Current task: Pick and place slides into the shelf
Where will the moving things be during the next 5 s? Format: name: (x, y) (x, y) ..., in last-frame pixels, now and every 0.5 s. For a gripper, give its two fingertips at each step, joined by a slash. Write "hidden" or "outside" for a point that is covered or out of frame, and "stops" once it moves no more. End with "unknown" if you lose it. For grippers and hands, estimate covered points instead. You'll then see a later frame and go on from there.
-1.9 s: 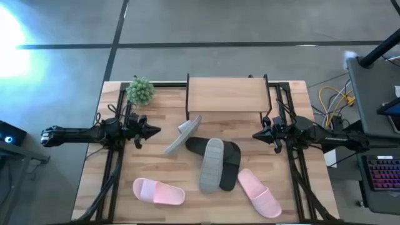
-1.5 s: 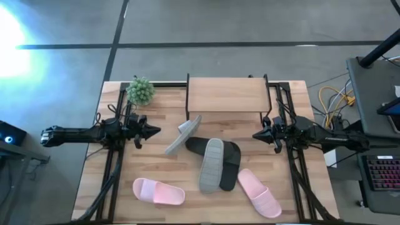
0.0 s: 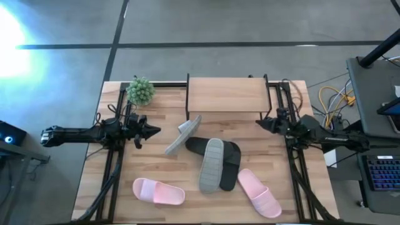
robot's left gripper: (161, 130)/(161, 130) (161, 130)/(161, 130) (161, 130)/(161, 130) (161, 128)/(161, 128) (159, 123)/(159, 123) (156, 114)/(156, 114) (156, 114)/(156, 114) (159, 117)/(159, 117) (161, 120)/(161, 120) stops
robot's right gripper: (256, 121)/(256, 121) (251, 120)/(250, 121) (234, 134)/(237, 133) (228, 145)/(231, 142) (225, 143)/(228, 141) (222, 144)/(226, 141) (217, 145)/(221, 142) (217, 143)/(221, 141) (218, 144)/(222, 142) stops

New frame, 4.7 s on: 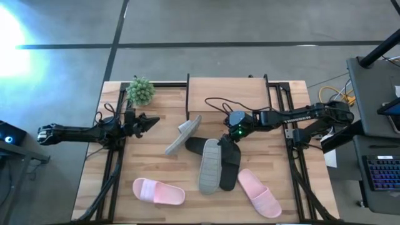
gray slide sandal: (210, 166) (210, 166) (208, 167) (207, 168) (205, 169) (204, 168) (200, 163) (193, 151) (203, 130) (224, 130) (243, 134)
robot's right gripper: (218, 144)/(221, 141) (214, 149)/(217, 146) (212, 148)/(214, 146) (210, 152)/(213, 149) (205, 153)/(209, 150) (206, 153)/(209, 151) (206, 152)/(207, 151) (192, 139)/(193, 138) (204, 118)/(205, 115) (234, 131)/(234, 128) (242, 148)/(242, 145)

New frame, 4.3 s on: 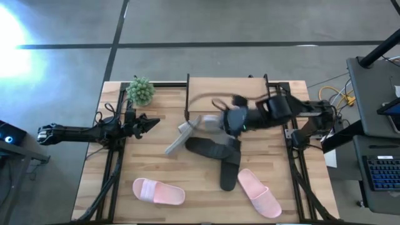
gray slide sandal: (216, 128) (235, 132) (255, 137) (270, 141) (267, 148) stops
robot's left gripper: (161, 121)/(161, 121) (161, 122)/(161, 122) (162, 122)/(162, 122) (162, 123)/(162, 123) (163, 123)/(163, 123) (163, 124)/(163, 124) (165, 142)/(165, 142) (167, 140)/(167, 140) (176, 141)/(176, 141) (189, 147)/(189, 147) (189, 148)/(189, 148)
robot's right gripper: (223, 127)/(223, 124) (238, 144)/(238, 141) (247, 148)/(247, 145) (263, 150)/(263, 146) (260, 168)/(260, 161) (255, 171)/(261, 167) (226, 149)/(231, 149) (210, 142)/(215, 142) (210, 141)/(215, 141) (210, 141)/(214, 140) (203, 145)/(206, 140)

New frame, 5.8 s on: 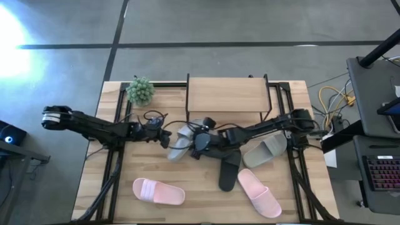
gray slide sandal: (186, 139) (186, 139) (186, 139) (187, 139) (189, 136) (213, 140) (228, 146) (244, 143) (253, 141) stops
black slide sandal: (209, 148) (209, 148) (209, 148) (209, 148) (210, 148) (214, 148) (216, 144) (217, 142) (217, 143) (215, 145) (214, 146)
robot's left gripper: (172, 133)/(172, 133) (178, 137)/(178, 137) (181, 138)/(181, 139) (181, 139)/(181, 139) (180, 140)/(180, 140) (181, 144)/(181, 144) stops
robot's right gripper: (188, 139)/(191, 133) (186, 139)/(190, 133) (188, 141)/(192, 135) (189, 137)/(193, 132) (192, 131)/(192, 131) (218, 133)/(218, 133) (240, 148)/(240, 148) (258, 140)/(258, 140) (261, 141)/(262, 141) (259, 151)/(266, 149) (243, 158)/(249, 152)

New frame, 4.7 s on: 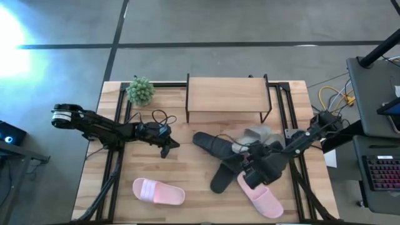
robot's left gripper: (180, 145)/(180, 145) (182, 147)/(182, 147) (180, 158)/(180, 158) (179, 159)/(179, 159) (179, 161)/(179, 161) (185, 150)/(185, 150) (195, 140)/(195, 140) (193, 139)/(193, 145) (199, 135)/(199, 143) (204, 137)/(204, 145) (207, 138)/(207, 143)
robot's right gripper: (253, 155)/(260, 150) (238, 158)/(243, 152) (232, 157)/(237, 152) (228, 157)/(233, 152) (224, 163)/(224, 155) (230, 157)/(232, 150) (232, 159)/(234, 152) (236, 160)/(239, 153) (234, 159)/(238, 153) (233, 150)/(239, 145) (234, 148)/(240, 144)

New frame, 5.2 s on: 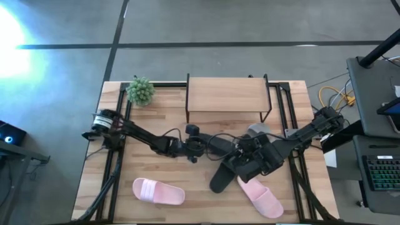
black slide sandal: (214, 145) (207, 153) (206, 145) (201, 143) (196, 142) stops
black slide sandal: (227, 171) (227, 171) (227, 171) (227, 171) (227, 171) (227, 171) (226, 172) (226, 172) (227, 172) (219, 176) (214, 161)
robot's left gripper: (205, 139)/(205, 141) (195, 147)/(195, 149) (195, 147)/(196, 148) (188, 146)/(190, 146) (181, 151)/(187, 154) (175, 143)/(179, 148) (168, 139)/(170, 147) (168, 135)/(170, 144) stops
robot's right gripper: (236, 148)/(242, 143) (238, 145)/(244, 140) (237, 143)/(244, 138) (238, 142)/(244, 138) (238, 143)/(244, 138) (239, 165)/(243, 159) (231, 176)/(234, 168) (228, 171)/(232, 165) (232, 163)/(234, 160) (223, 167)/(223, 166) (216, 149)/(216, 149)

